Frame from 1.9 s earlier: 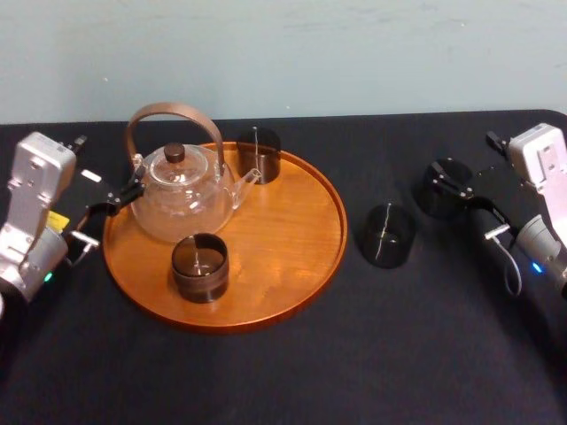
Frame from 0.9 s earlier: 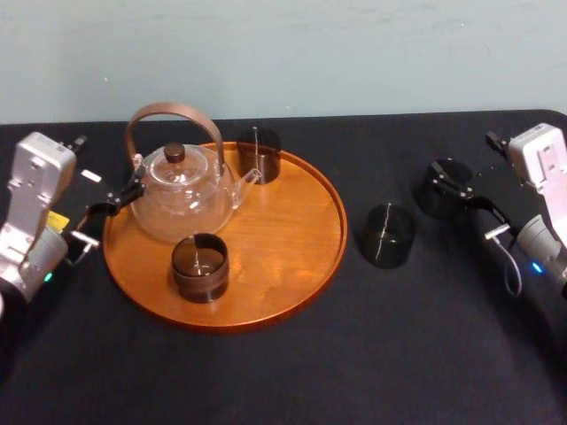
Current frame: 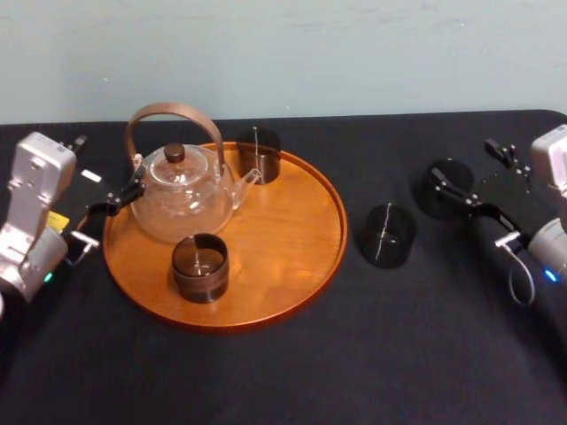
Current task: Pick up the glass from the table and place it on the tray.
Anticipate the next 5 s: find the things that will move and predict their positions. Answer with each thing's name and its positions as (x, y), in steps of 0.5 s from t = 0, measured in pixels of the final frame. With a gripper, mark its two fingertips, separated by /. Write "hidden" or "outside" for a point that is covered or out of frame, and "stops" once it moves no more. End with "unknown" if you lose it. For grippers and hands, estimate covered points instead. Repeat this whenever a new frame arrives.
robot's right gripper: (438, 176)/(487, 150) (441, 201)/(489, 174) (428, 226)/(475, 197) (412, 247)/(456, 217) (402, 255)/(443, 227) (391, 259)/(431, 231) (383, 252)/(422, 225) (372, 241)/(410, 214) (366, 239)/(402, 211) (368, 237)/(402, 212) (368, 234)/(402, 209)

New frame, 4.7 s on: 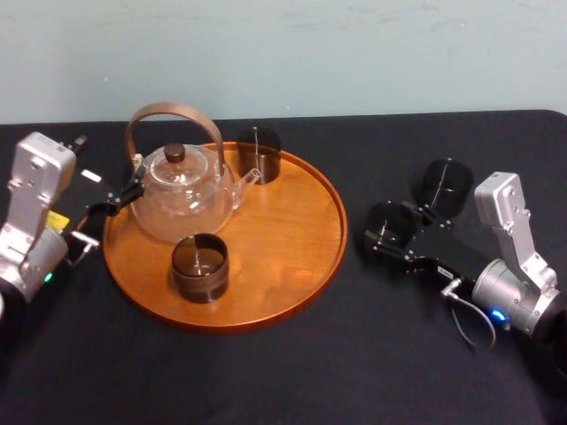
smoky glass cup: (390, 233) (371, 224) (352, 215) (310, 229) (291, 240) (276, 250) (268, 256) (267, 261) stops
robot's right gripper: (369, 237)/(402, 212) (367, 226)/(401, 200) (333, 223)/(366, 192) (288, 239)/(320, 204) (268, 251)/(300, 216) (255, 260)/(286, 224) (246, 266)/(277, 230) (246, 271)/(277, 235) (247, 271)/(278, 236) (249, 273)/(282, 234) (264, 269)/(298, 230)

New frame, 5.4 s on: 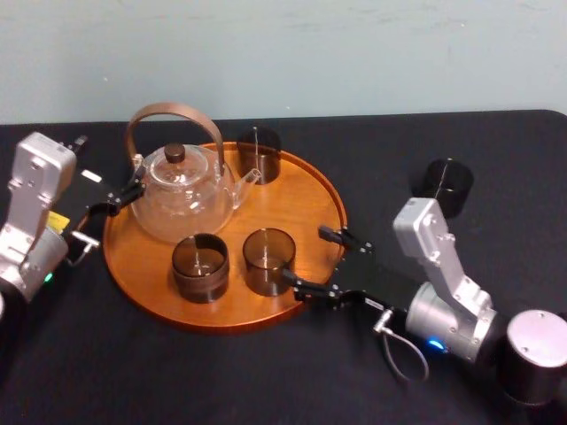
smoky glass cup: (445, 188) (445, 188) (445, 188) (445, 188) (445, 188) (443, 187) (431, 186) stops
robot's right gripper: (287, 275)/(321, 236) (343, 271)/(380, 237) (413, 240)/(453, 216) (449, 221)/(491, 203) (458, 201)/(500, 188) (435, 196)/(476, 181) (418, 192)/(458, 177) (416, 191)/(455, 175) (410, 186)/(449, 172) stops

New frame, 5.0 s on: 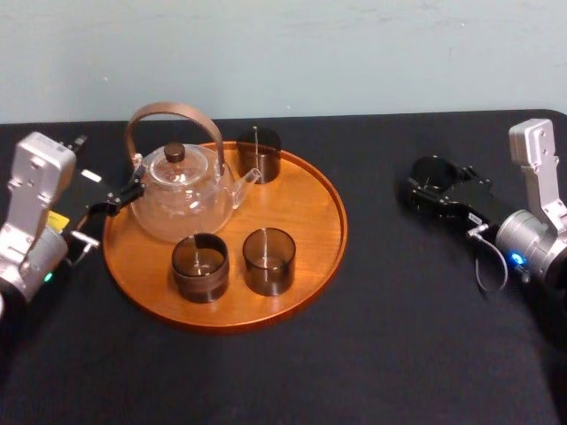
smoky glass cup: (432, 185) (432, 185) (432, 185) (432, 185) (432, 185) (432, 185) (422, 182) (405, 174) (377, 169) (349, 174) (328, 180)
robot's right gripper: (412, 185)/(447, 171) (412, 185)/(447, 171) (412, 185)/(447, 171) (412, 185)/(447, 171) (412, 185)/(447, 171) (412, 185)/(447, 171) (402, 182)/(437, 168) (385, 174)/(419, 159) (357, 171)/(390, 152) (327, 176)/(360, 154) (306, 187)/(338, 165)

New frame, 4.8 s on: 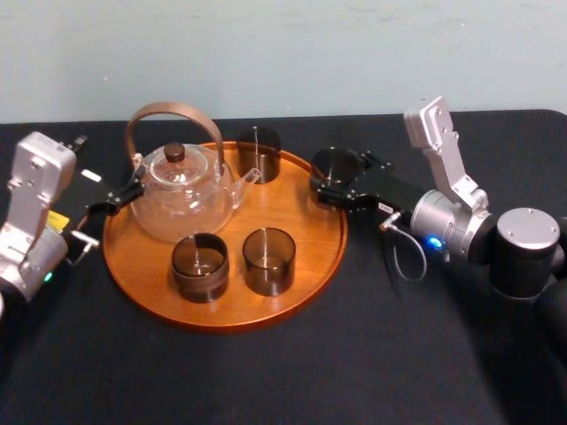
smoky glass cup: (333, 178) (321, 183) (308, 188) (300, 194) stops
robot's right gripper: (313, 183)/(345, 161) (297, 189)/(328, 165) (290, 192)/(321, 169) (281, 199)/(311, 176) (280, 200)/(311, 177) (280, 201)/(313, 175) (285, 205)/(318, 180) (305, 205)/(339, 179) (359, 188)/(398, 164) (429, 160)/(474, 144) (425, 161)/(469, 145)

